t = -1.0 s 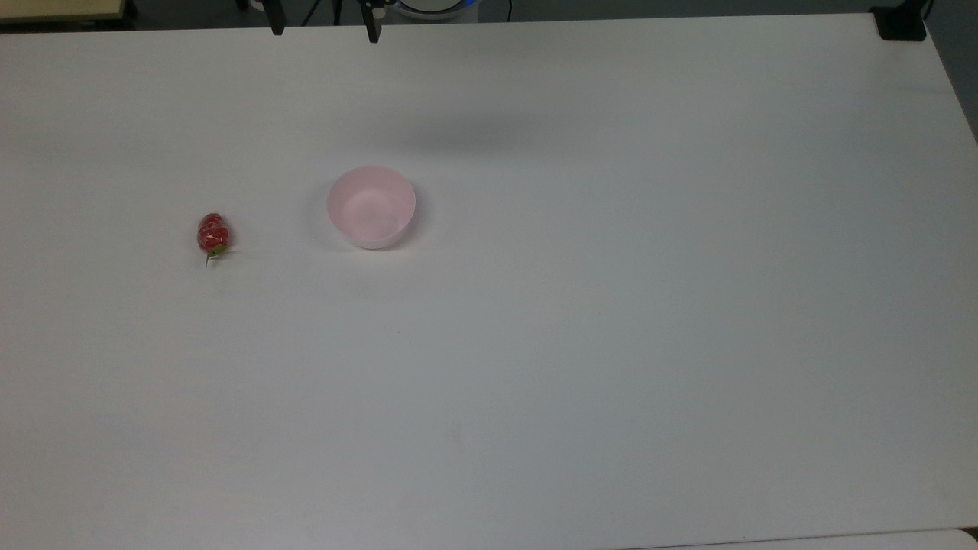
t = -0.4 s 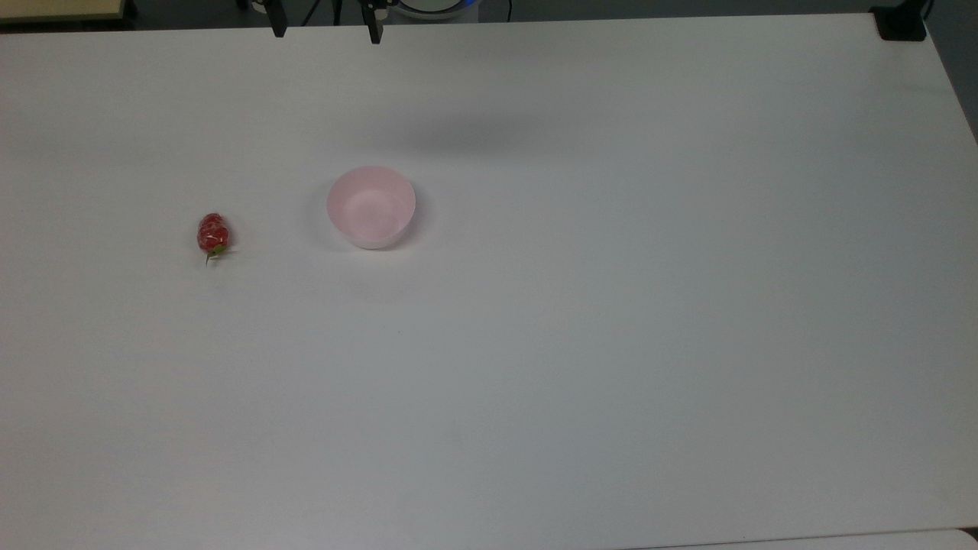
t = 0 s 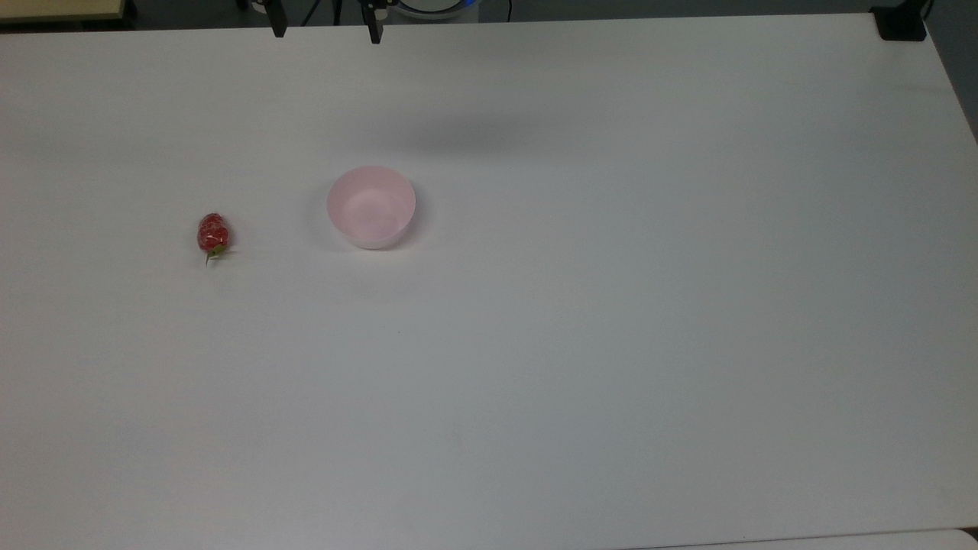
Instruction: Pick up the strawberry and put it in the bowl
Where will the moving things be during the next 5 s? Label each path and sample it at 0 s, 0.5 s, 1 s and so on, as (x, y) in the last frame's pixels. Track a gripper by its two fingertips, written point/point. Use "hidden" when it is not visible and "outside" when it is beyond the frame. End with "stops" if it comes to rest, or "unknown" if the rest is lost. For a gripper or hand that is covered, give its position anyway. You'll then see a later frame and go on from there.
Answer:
red strawberry: (214, 237) (214, 237) (214, 237) (214, 237) (214, 237) (213, 238) (211, 242) (250, 223) (329, 187) (370, 207) (389, 217)
gripper: (284, 25)/(369, 28) (277, 29)/(364, 26) (171, 39)/(257, 35) (166, 160)/(240, 158) (174, 211)/(241, 208) (183, 234)/(236, 232) (197, 238)/(226, 239) (222, 226)/(251, 224) (316, 171)/(344, 164) (320, 181)/(356, 171) (296, 178)/(363, 166)

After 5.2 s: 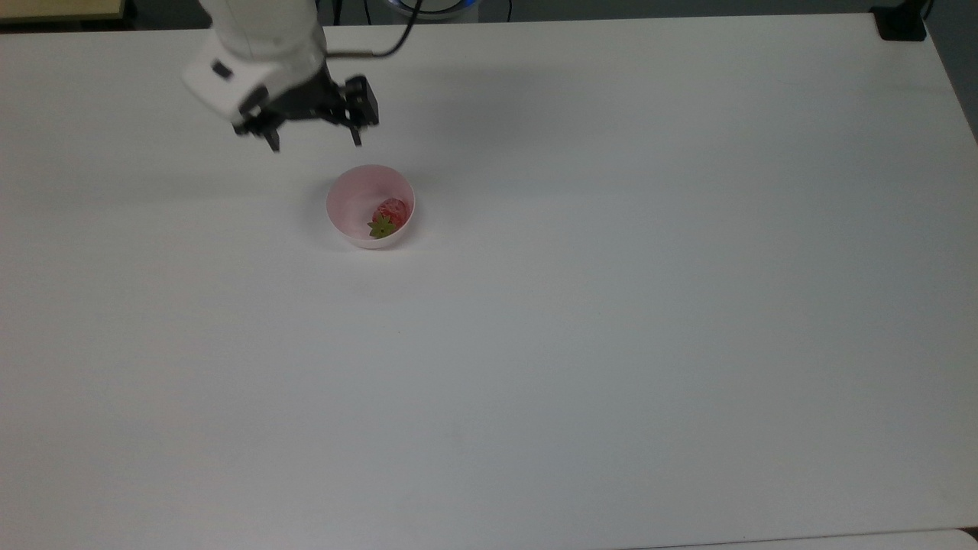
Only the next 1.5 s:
gripper: (280, 148)/(353, 140) outside outside/(367, 3) (278, 18)/(363, 25)

